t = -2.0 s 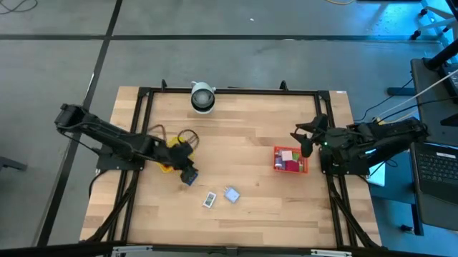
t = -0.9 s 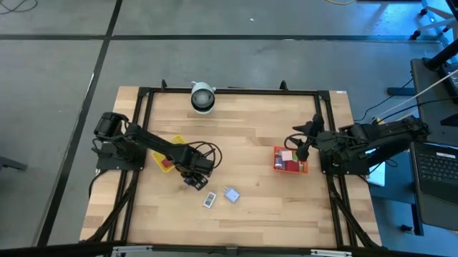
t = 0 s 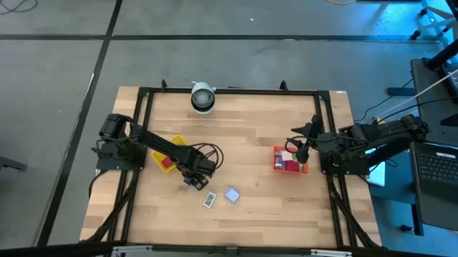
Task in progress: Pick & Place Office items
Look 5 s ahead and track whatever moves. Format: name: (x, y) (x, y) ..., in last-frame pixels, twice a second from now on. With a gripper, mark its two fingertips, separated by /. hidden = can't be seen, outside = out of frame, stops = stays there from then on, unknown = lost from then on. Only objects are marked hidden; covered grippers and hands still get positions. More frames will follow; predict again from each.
dark blue eraser: (190, 178) hidden hidden hidden (172, 151) (175, 150) (177, 149) (177, 150) (177, 150) (177, 150) hidden
robot's left gripper: (187, 174)/(194, 181) (195, 172)/(199, 176) (195, 146)/(200, 151) (176, 141)/(181, 145) (172, 148)/(177, 152) (170, 149)/(175, 153) (173, 144)/(177, 148) (175, 148)/(179, 152) (177, 143)/(183, 149) (201, 146)/(203, 151) (213, 162)/(210, 166)

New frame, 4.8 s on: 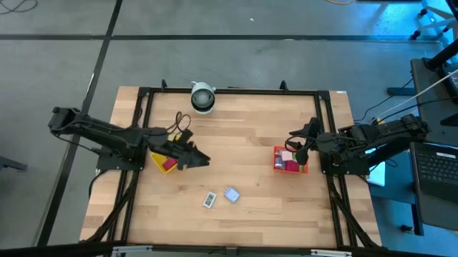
small white box with dark label: (210, 200) (210, 200) (210, 200) (210, 200) (210, 200) (210, 200) (209, 199) (209, 199) hidden hidden (198, 133)
robot's left gripper: (209, 159)/(209, 163) (211, 161)/(214, 168) (214, 188)/(219, 196) (204, 187)/(211, 195) (206, 187)/(214, 194) (207, 195)/(215, 202) (204, 195)/(212, 202) (203, 193)/(209, 198) (203, 188)/(208, 193) (216, 182)/(221, 188) (206, 140)/(212, 147)

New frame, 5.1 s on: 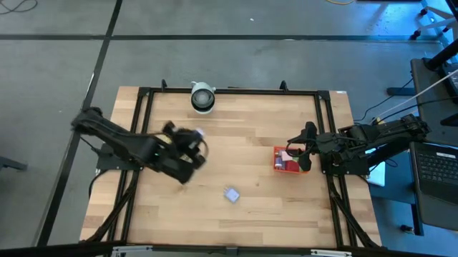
small white box with dark label: (198, 133) (185, 129) (178, 134) (175, 142) (173, 149) (173, 150) stops
robot's left gripper: (198, 133)/(205, 139) (185, 124)/(189, 131) (178, 131)/(182, 136) (175, 140)/(178, 145) (173, 146)/(177, 150) (170, 148)/(176, 154) (172, 141)/(178, 147) (191, 123)/(193, 133) stops
robot's right gripper: (286, 151)/(288, 142) (284, 149)/(286, 140) (283, 146)/(285, 137) (278, 142)/(283, 135) (273, 140)/(277, 133) (273, 139)/(277, 132) (273, 139)/(277, 132) (273, 135)/(276, 127) (259, 143)/(262, 136) (246, 159)/(250, 150) (238, 179)/(242, 170)

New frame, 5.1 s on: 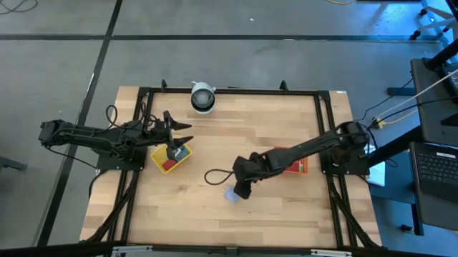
pale blue plug adapter: (232, 194) (232, 194) (232, 194) (232, 194) (232, 194) (232, 193) (232, 191) (239, 174) (245, 156) (260, 143) (286, 134)
robot's left gripper: (192, 126)/(194, 136) (193, 128)/(194, 139) (193, 131)/(194, 141) (193, 131)/(194, 141) (193, 131)/(194, 141) (193, 131)/(194, 142) (193, 132)/(194, 142) (193, 131)/(193, 141) (190, 136)/(189, 147) stops
robot's right gripper: (237, 184)/(243, 173) (229, 196)/(236, 185) (229, 197)/(236, 187) (228, 200)/(235, 190) (228, 199)/(234, 189) (229, 197)/(234, 189) (229, 194)/(235, 186) (227, 181)/(232, 172) (232, 162)/(237, 152) (257, 147)/(262, 137) (289, 132)/(294, 124)

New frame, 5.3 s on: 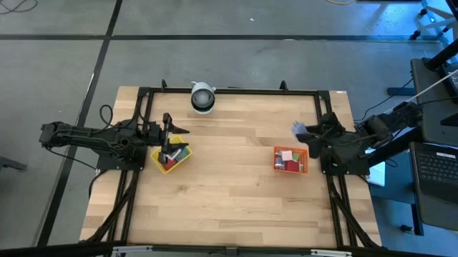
pale blue plug adapter: (300, 130) (299, 140) (299, 150) hidden hidden hidden hidden (298, 162) stops
robot's left gripper: (190, 132)/(189, 143) (190, 128)/(190, 139) (190, 126)/(190, 137) (190, 127)/(191, 137) (190, 127)/(191, 137) (190, 127)/(191, 138) (190, 129)/(191, 139) (188, 123)/(189, 133) (181, 112)/(182, 122) (181, 107)/(184, 116) (187, 120)/(188, 129)
robot's right gripper: (297, 134)/(302, 128) (299, 143)/(305, 138) (298, 152)/(306, 147) (295, 163)/(302, 158) (292, 163)/(300, 158) (292, 163)/(302, 157) (292, 161)/(301, 155) (291, 147)/(301, 139) (306, 126)/(310, 115) (312, 130)/(312, 117) (295, 144)/(295, 132)

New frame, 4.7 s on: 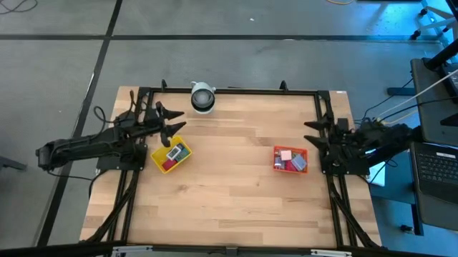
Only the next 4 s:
robot's left gripper: (184, 112)/(186, 121) (188, 128)/(187, 138) (188, 131)/(187, 141) (188, 129)/(188, 138) (188, 130)/(188, 140) (185, 116)/(188, 125) stops
robot's right gripper: (306, 135)/(306, 122) (292, 150)/(292, 137) (289, 160)/(288, 146) (287, 151)/(288, 139) (287, 139)/(290, 129) stops

